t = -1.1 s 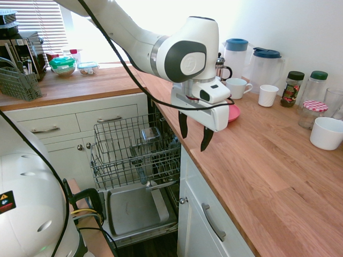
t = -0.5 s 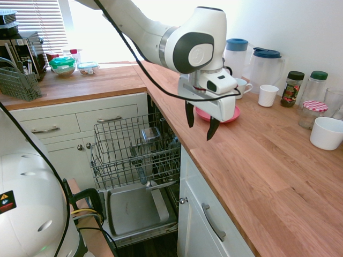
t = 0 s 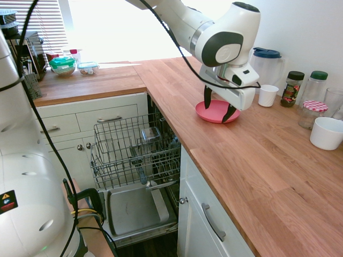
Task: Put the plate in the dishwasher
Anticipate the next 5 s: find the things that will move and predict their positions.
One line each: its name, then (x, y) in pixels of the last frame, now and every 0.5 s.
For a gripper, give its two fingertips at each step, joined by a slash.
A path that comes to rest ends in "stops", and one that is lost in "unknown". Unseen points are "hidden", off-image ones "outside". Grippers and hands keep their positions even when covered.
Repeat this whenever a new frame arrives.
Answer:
red plate: (218, 111) (218, 111) (218, 111) (218, 111) (218, 111) (217, 111) (214, 106) (209, 97) (198, 84) (172, 75) (152, 76)
gripper: (224, 122)/(208, 109) (234, 120)/(220, 106) (234, 122)/(221, 109) (233, 124)/(221, 110) (232, 125)/(220, 112) (230, 124)/(222, 115) (227, 122)/(225, 119) (229, 111)/(229, 111) (219, 77)/(219, 77) (181, 57)/(181, 57) (165, 57)/(165, 57)

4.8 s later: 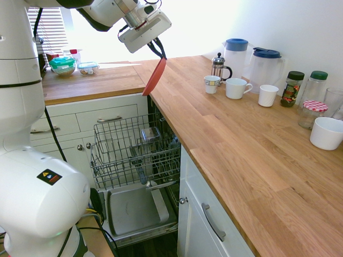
red plate: (154, 77) (148, 76) (135, 89) (127, 104) (127, 109) (124, 115) (124, 123) (125, 127) (127, 131) (128, 135) (129, 136)
gripper: (166, 57)/(166, 57) (154, 56)/(154, 56) (135, 69)/(135, 69) (127, 84)/(127, 84) (127, 89)/(127, 89) (122, 95)/(122, 95) (123, 106)/(123, 106) (123, 108)/(123, 108) (125, 113)/(125, 113) (127, 118)/(127, 118) (128, 118)/(128, 118)

